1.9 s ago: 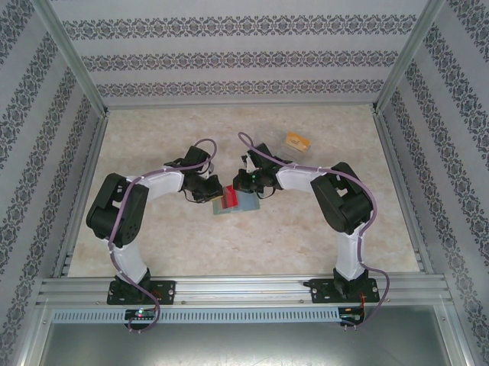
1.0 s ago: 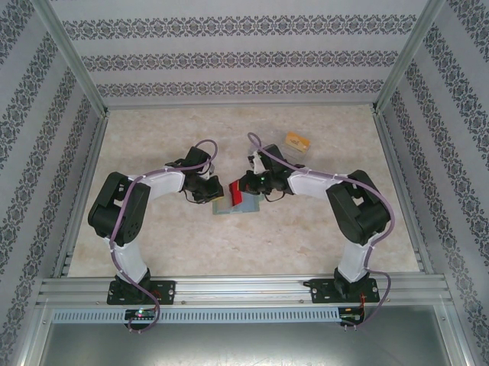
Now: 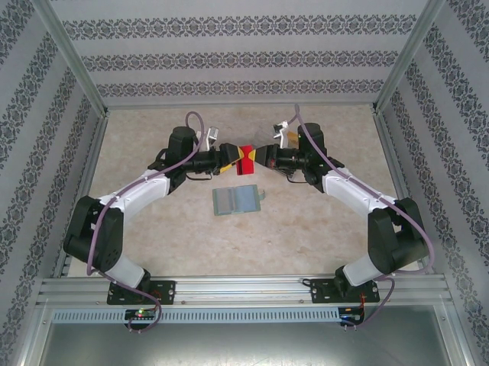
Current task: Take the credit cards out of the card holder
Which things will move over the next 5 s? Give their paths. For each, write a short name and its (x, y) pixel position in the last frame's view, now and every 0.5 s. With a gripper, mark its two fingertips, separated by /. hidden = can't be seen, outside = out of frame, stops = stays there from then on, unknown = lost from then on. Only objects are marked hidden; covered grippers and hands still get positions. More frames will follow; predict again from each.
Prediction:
red credit card: (245, 160) (244, 154) (244, 149) (256, 140) (278, 141) (287, 146) (288, 152) (289, 155) stops
robot's left gripper: (235, 162)/(243, 155) (243, 150)/(244, 150) (242, 145)/(242, 145) (213, 162)/(224, 150) (170, 164)/(191, 151) (162, 168)/(185, 156) stops
robot's right gripper: (250, 156)/(250, 156) (251, 150)/(251, 150) (249, 146)/(249, 146) (259, 138)/(260, 138) (286, 134)/(286, 134) (289, 140)/(289, 139) (290, 150)/(290, 150) (288, 152)/(288, 152) (285, 154)/(285, 154) (289, 150)/(289, 150) (290, 151)/(292, 148)

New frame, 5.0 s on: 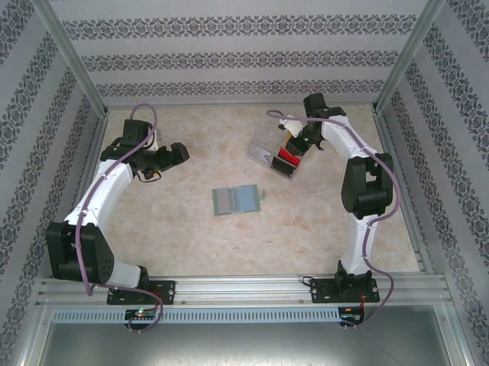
robot's left gripper: (163, 168)/(185, 157) (163, 169)/(186, 158) (166, 184)/(188, 171) (173, 191)/(194, 177) (187, 193)/(205, 180) (210, 199)/(220, 193) (220, 197)/(227, 192) (224, 196)/(229, 193) (236, 191)/(242, 185) (240, 189)/(247, 183) (211, 183)/(219, 176)
robot's right gripper: (290, 151)/(292, 148) (286, 147)/(294, 141) (256, 172)/(271, 169) (231, 198)/(244, 196) (235, 199)/(243, 197) (237, 198)/(243, 197) (237, 198)/(243, 197) (238, 197)/(244, 196) (252, 181)/(260, 182) (249, 183)/(257, 183) (234, 197)/(245, 195)

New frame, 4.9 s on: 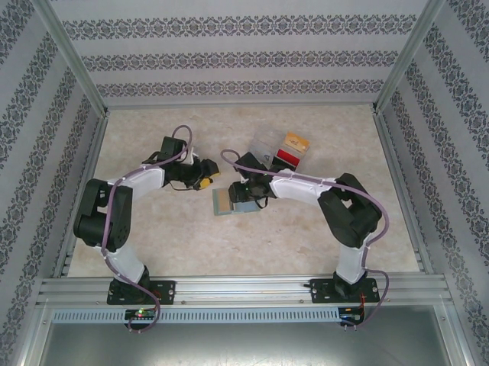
robot's left gripper: (213, 181)/(221, 174) (210, 191)/(218, 183) (215, 195)/(222, 189) (217, 198)/(224, 192) (218, 198)/(226, 192) (224, 196)/(229, 192) (239, 196)/(248, 189) (230, 193)/(237, 190) (231, 198)/(238, 195) (233, 198)/(239, 194) (235, 197)/(238, 195)
robot's right gripper: (235, 196)/(245, 194) (234, 199)/(245, 197) (236, 198)/(245, 196) (237, 198)/(245, 196) (237, 198)/(245, 196) (238, 198)/(247, 196) (254, 181)/(263, 181) (250, 189)/(253, 189) (249, 194)/(252, 194) stops

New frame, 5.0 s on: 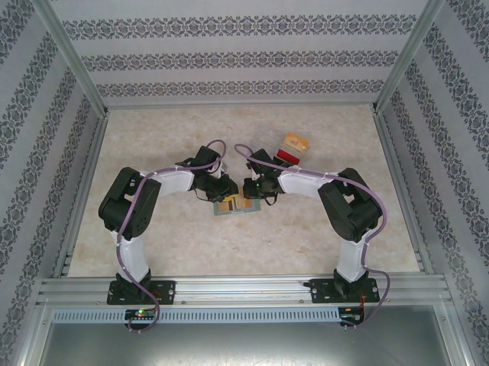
orange credit card: (244, 198) (243, 197) (235, 198) (233, 176) (230, 157) (228, 153) (244, 148) (267, 142) (295, 130) (295, 135) (296, 138)
robot's left gripper: (235, 197)/(238, 195) (235, 197)/(236, 196) (228, 196)/(229, 196) (219, 178)/(219, 178) (224, 157)/(224, 156) (220, 154)/(220, 154) (200, 163)/(209, 155) (154, 173)/(176, 160) (154, 174)/(176, 161) stops
robot's right gripper: (247, 194)/(251, 194) (248, 194)/(252, 194) (248, 193)/(252, 193) (237, 171)/(251, 173) (230, 156)/(239, 161) (232, 150)/(234, 153) (238, 159)/(239, 159) (276, 139)/(276, 139) (296, 129)/(297, 128) (299, 132)/(299, 132) (300, 136)/(300, 136)

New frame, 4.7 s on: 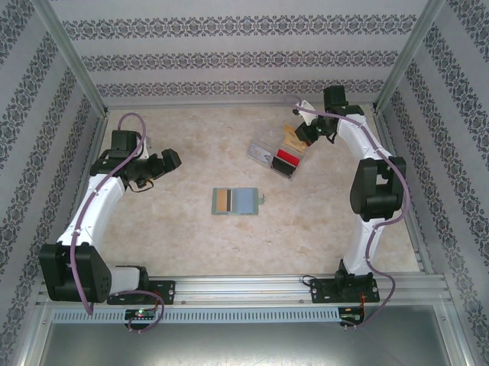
robot's left gripper: (156, 175)/(178, 163) (157, 176)/(179, 164) (159, 176)/(181, 164) (160, 176)/(181, 164) (162, 178)/(183, 166) (165, 179)/(186, 166) (180, 180)/(198, 168) (208, 191)/(217, 185) (215, 195)/(220, 193) (216, 199)/(221, 197) (217, 199)/(220, 198)
robot's right gripper: (297, 134)/(297, 134) (301, 138)/(302, 138) (299, 138)/(303, 135) (290, 137)/(301, 131) (243, 186)/(256, 184) (226, 198)/(235, 198) (228, 198)/(236, 199) (231, 197)/(236, 199) stops

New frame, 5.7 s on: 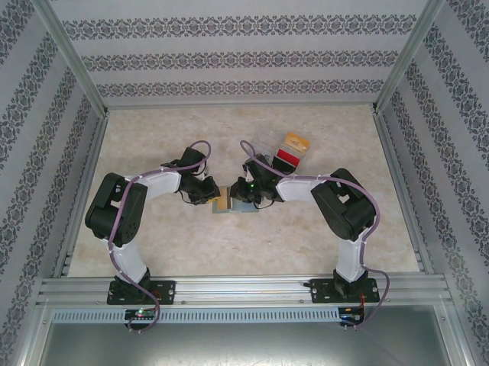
orange card with black stripe: (225, 198) (227, 199) (229, 199) (230, 198) (230, 197) (229, 197) (231, 194) (242, 179) (258, 163) (275, 147) (292, 131)
robot's left gripper: (217, 198)/(219, 197) (217, 198)/(219, 196) (217, 198)/(219, 197) (221, 197)/(222, 196) (221, 198)/(222, 197) (221, 198)/(222, 197) (220, 198)/(223, 197) (210, 187)/(224, 180) (164, 180)/(189, 169) (154, 182)/(179, 171) (154, 185)/(179, 174)
robot's right gripper: (231, 195)/(233, 196) (235, 196)/(235, 196) (237, 196)/(237, 196) (237, 195)/(238, 195) (235, 194)/(238, 196) (235, 196)/(238, 197) (237, 195)/(238, 195) (250, 178)/(250, 178) (268, 146)/(269, 145) (303, 117)/(304, 117) (298, 126)/(298, 125)

